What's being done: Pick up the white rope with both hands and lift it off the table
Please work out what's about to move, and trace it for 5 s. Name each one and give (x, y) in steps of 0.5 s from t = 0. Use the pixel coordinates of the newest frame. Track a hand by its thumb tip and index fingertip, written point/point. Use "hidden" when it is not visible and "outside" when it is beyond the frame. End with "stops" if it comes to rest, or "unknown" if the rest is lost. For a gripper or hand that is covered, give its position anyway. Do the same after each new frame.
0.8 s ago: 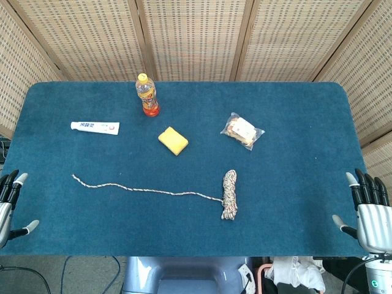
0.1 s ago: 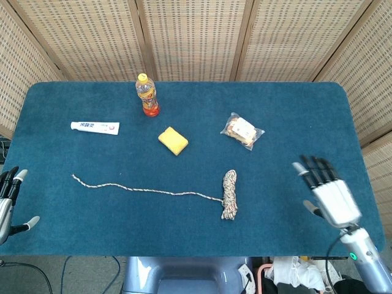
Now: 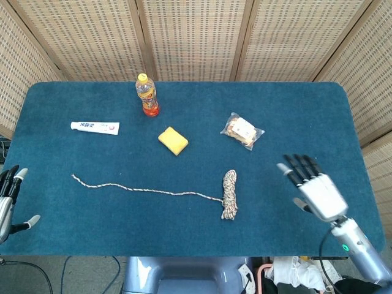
left robot hand: (39, 216)/(27, 169) (40, 213)/(29, 166) (40, 211)/(28, 164) (40, 210)/(29, 164) (51, 199)/(45, 154) (79, 191)/(83, 165) (87, 190)/(91, 175) (91, 189)/(93, 179) (92, 188)/(94, 181) (92, 189)/(93, 185) (91, 182)/(91, 179)
right robot hand: (294, 199)/(278, 164) (224, 197)/(214, 191) (224, 196)/(214, 190) (228, 195)/(221, 189) (233, 193)/(223, 188) (235, 195)/(222, 187) (234, 195)/(221, 188) (234, 195)/(221, 189) (235, 195)/(222, 189) (236, 196)/(223, 189) (232, 191)/(218, 179)

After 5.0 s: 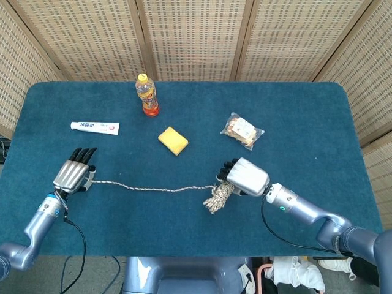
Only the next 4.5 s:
white braided rope: (194, 189) (188, 164) (180, 159) (174, 160) (170, 161) (165, 159) (168, 143) (182, 129) (186, 129) (194, 131)
left robot hand: (91, 182)/(91, 179) (92, 182)/(95, 178) (108, 187)/(112, 183) (134, 178)/(136, 174) (151, 142)/(151, 138) (140, 107)/(138, 102) (124, 112)/(122, 109) (117, 137)/(115, 134) (114, 153)/(114, 150) (110, 160)/(112, 125)
right robot hand: (232, 191)/(218, 179) (222, 163)/(216, 147) (205, 156)/(202, 142) (194, 160)/(190, 147) (186, 172)/(181, 158) (180, 178)/(175, 163) (183, 159)/(182, 141) (200, 142)/(200, 122) (204, 138)/(206, 119) (204, 141)/(205, 122)

